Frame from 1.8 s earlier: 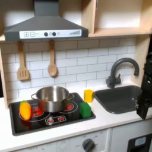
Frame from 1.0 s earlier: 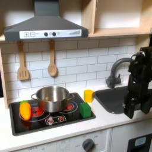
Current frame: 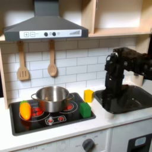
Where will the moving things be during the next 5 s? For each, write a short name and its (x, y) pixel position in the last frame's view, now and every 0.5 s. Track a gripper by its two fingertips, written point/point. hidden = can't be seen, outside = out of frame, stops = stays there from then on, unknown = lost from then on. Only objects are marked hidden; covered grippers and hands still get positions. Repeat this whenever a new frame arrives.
green block: (85, 110) (85, 110) (85, 110) (85, 110) (85, 110) (86, 110) (86, 110) (86, 109) (86, 108) (90, 107) (98, 106)
gripper: (108, 109)/(119, 105) (95, 106)/(106, 102) (85, 105)/(97, 102) (83, 105)/(95, 102) (83, 107)/(95, 104) (81, 109)/(93, 106) (80, 111)/(91, 107) (82, 110)/(88, 108) (81, 110)/(87, 108) (83, 107)/(89, 105) (92, 106)/(98, 104)

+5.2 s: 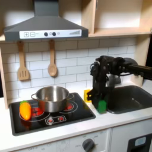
green block: (101, 105) (101, 106) (101, 106) (101, 106) (100, 107) (99, 108) stops
gripper: (95, 106)/(101, 104) (97, 107)/(103, 105) (96, 107)/(102, 105) (96, 107)/(102, 105) (95, 108)/(101, 107) (93, 109)/(102, 107) (92, 110)/(103, 106) (90, 110)/(101, 107) (91, 104)/(102, 100) (97, 98)/(108, 94) (110, 104)/(122, 100)

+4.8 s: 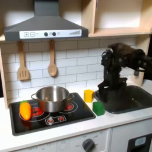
gripper: (105, 100)/(117, 96) (116, 109)/(129, 105) (119, 111)/(133, 107) (119, 111)/(133, 107) (119, 111)/(133, 107) (119, 111)/(133, 107) (114, 111)/(127, 107) (104, 105)/(117, 102) (93, 92)/(105, 90) (85, 85)/(97, 82) (84, 82)/(96, 79)

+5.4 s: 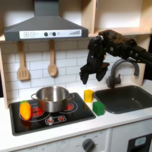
gripper: (84, 82)/(96, 79) (81, 81)/(92, 78) (75, 70)/(86, 67) (74, 57)/(77, 56) (70, 47)/(70, 47) (62, 42)/(62, 42) (58, 38)/(58, 38) (56, 33)/(56, 33) (54, 31)/(54, 31) (52, 30)/(52, 30) (52, 32)/(52, 32)

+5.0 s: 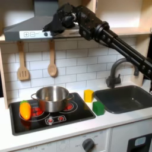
gripper: (52, 32)/(52, 32) (54, 34)/(54, 34) (54, 34)/(54, 34) (62, 46)/(62, 46) (69, 59)/(69, 59) (74, 72)/(74, 72) (76, 81)/(76, 81) (74, 83)/(77, 82) (69, 84)/(82, 82) (69, 88)/(83, 85) (68, 89)/(82, 87)

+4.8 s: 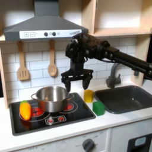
gripper: (69, 89)/(83, 87) (67, 92)/(81, 90) (69, 99)/(82, 96) (68, 102)/(81, 99) (66, 102)/(79, 99) (66, 102)/(79, 99) (64, 102)/(77, 99) (58, 97)/(71, 95) (51, 94)/(64, 91) (49, 95)/(61, 92) (49, 98)/(61, 95)

